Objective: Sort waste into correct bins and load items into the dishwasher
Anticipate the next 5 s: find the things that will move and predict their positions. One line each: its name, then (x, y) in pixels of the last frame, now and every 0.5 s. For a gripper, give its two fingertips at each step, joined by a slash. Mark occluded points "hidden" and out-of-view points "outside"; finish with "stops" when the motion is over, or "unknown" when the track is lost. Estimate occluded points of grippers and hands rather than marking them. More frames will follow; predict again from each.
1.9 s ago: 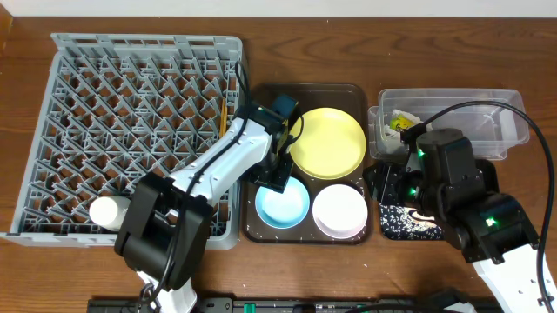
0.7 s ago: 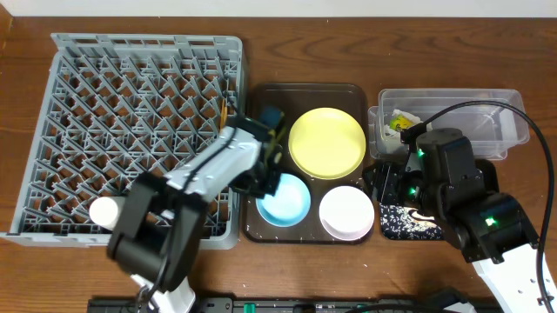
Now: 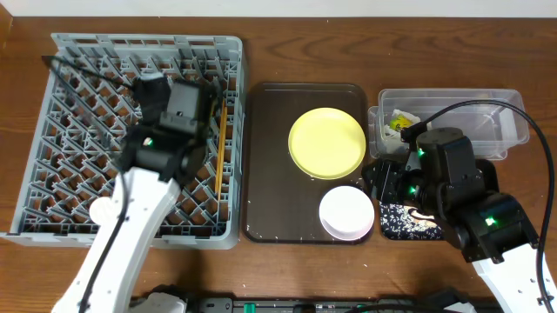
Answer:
light blue bowl: hidden (151, 112) (176, 110) (189, 126) (196, 134) stops
pale pink bowl: (346, 213) (346, 213) (346, 213) (346, 213) (346, 213) (343, 211) (327, 205) (261, 170) (144, 103) (127, 103) (133, 111)
robot's left gripper: (139, 124)/(141, 124) (136, 112)/(137, 112) (165, 108)/(166, 108) (163, 129)/(188, 129) (247, 155)/(277, 153) (293, 200)/(317, 204) (308, 207)/(309, 207) (228, 162)/(230, 162) (93, 113)/(95, 112) (106, 106)/(107, 106) (115, 111)/(116, 111)

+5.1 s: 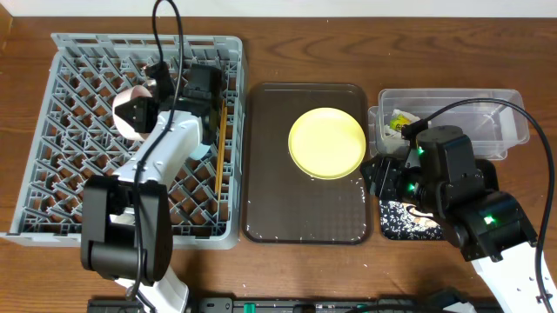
pale pink bowl: (134, 112) hidden hidden (169, 132) stops
yellow plate: (327, 143) (327, 143) (327, 143) (327, 143) (327, 143) (333, 146) (320, 129) (252, 100) (169, 109) (85, 117) (101, 120)
robot's left gripper: (117, 110)/(119, 110) (128, 113)/(149, 117) (180, 123)/(213, 118) (268, 149)/(293, 148) (276, 153)/(296, 148) (296, 150)/(297, 150) (297, 139)/(298, 139) (173, 122)/(174, 121) (66, 134)/(68, 133) (42, 139)/(43, 138) (59, 134)/(61, 133)

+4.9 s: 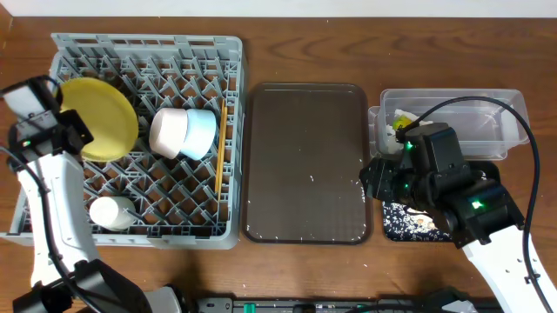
yellow plate: (96, 119) (124, 123) (144, 114) stops
robot's left gripper: (55, 137)/(57, 137) (86, 128)/(101, 124) (153, 118)/(186, 115) (195, 137)/(237, 139) (203, 141)/(246, 143) (203, 141)/(247, 143) (203, 141)/(247, 143) (203, 141)/(247, 143) (203, 141)/(247, 143) (175, 138)/(223, 137) (135, 166)/(180, 156)
robot's right gripper: (361, 174)/(386, 180) (361, 174)/(386, 180) (361, 174)/(386, 180) (345, 180)/(385, 170) (343, 194)/(382, 182) (371, 168)/(418, 143) (396, 186)/(446, 173) (390, 185)/(437, 173) stops

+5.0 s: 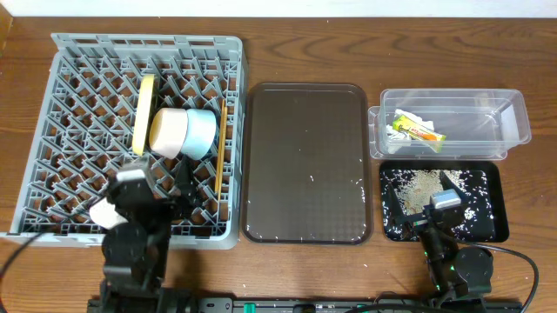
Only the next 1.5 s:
robot's left gripper: (135, 166)/(180, 156) (137, 178)/(179, 169) (148, 183)/(188, 174) (148, 183)/(188, 174)

